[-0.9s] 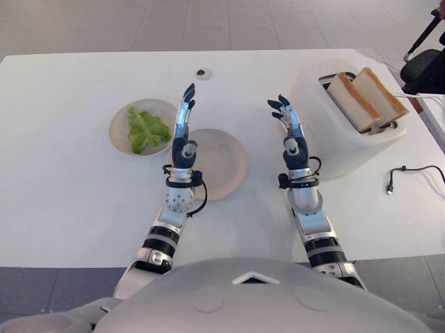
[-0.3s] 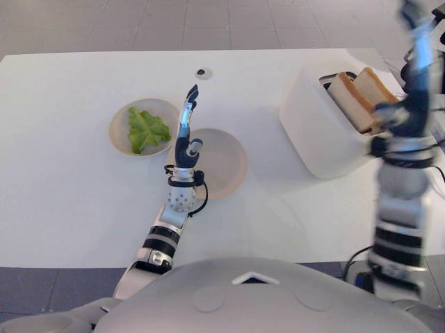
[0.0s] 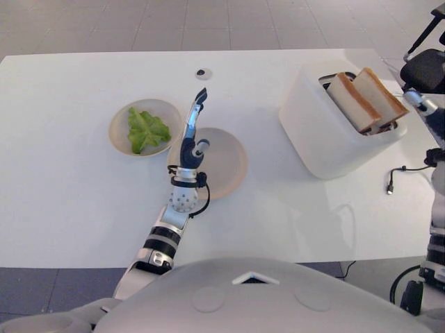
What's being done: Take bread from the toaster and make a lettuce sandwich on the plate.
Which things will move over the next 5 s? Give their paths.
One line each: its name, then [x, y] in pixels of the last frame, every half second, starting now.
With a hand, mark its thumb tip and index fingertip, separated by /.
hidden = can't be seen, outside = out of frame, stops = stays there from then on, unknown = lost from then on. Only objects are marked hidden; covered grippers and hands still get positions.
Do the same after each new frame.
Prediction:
white bread slice: [373, 101] [375, 97] [286, 80] [237, 135] [210, 164] [216, 170] [222, 176] [248, 182] [252, 187] [254, 189] [256, 189]
white bread slice: [350, 107] [352, 107] hidden hidden [359, 107] [359, 107] [359, 107] [359, 107] [360, 105] [352, 84] [327, 72]
green lettuce leaf: [147, 130] [147, 130] [147, 130] [146, 128] [145, 127] [154, 131] [214, 158] [241, 176] [246, 181] [249, 183] [250, 184]
pinkish-gray plate: [208, 164] [208, 164] [208, 164] [212, 169] [214, 172] [216, 173] [223, 177] [248, 184] [253, 187] [255, 189] [256, 189]
cream plate: [146, 127] [146, 127] [146, 127] [146, 127] [147, 127] [153, 129] [161, 128] stops
left robot hand: [206, 142]/[205, 88] [209, 144]/[209, 91] [185, 155]/[165, 87] [165, 142]/[142, 101] [152, 136]/[130, 110] [155, 145]/[150, 117] [213, 172]/[218, 138] [225, 189]/[229, 155] [211, 171]/[212, 121] [187, 154]/[182, 92] [176, 159]/[168, 94]
right robot hand: [406, 92]/[444, 59] [379, 110]/[399, 92] [307, 97]/[330, 73] [250, 139]/[253, 110] [227, 158]/[219, 120] [231, 155]/[227, 112] [246, 144]/[245, 96] [325, 117]/[338, 57] [347, 115]/[366, 81] [362, 96]/[389, 73] [352, 76]/[378, 47]

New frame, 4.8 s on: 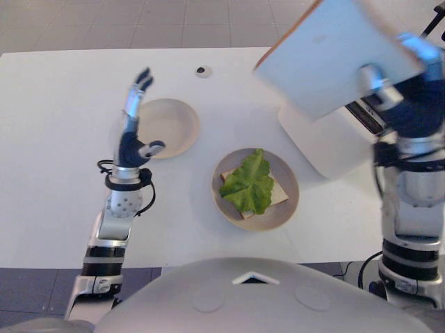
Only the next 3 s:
white bread slice: [254, 189] [257, 188] [260, 186] [261, 181] [254, 163] [246, 144] [240, 130]
white bread slice: [338, 54] [310, 99] [281, 143] [258, 175] [252, 158] [246, 140] [241, 126]
green lettuce leaf: [249, 183] [252, 184] [256, 185] [257, 182] [251, 164] [245, 145] [241, 130]
pinkish-gray plate: [255, 189] [258, 188] [261, 186] [261, 181] [253, 162] [245, 143] [238, 128]
left robot hand: [165, 145]/[152, 77] [192, 180]/[193, 119] [218, 216]/[234, 161] [239, 239]/[263, 192] [232, 212]/[249, 178] [226, 185]/[234, 164] [220, 163]/[222, 153]
right robot hand: [364, 69]/[399, 38] [333, 87]/[347, 59] [301, 106]/[296, 80] [274, 124]/[254, 101] [264, 142]/[251, 122] [254, 159]/[247, 142] [246, 173]/[245, 159]

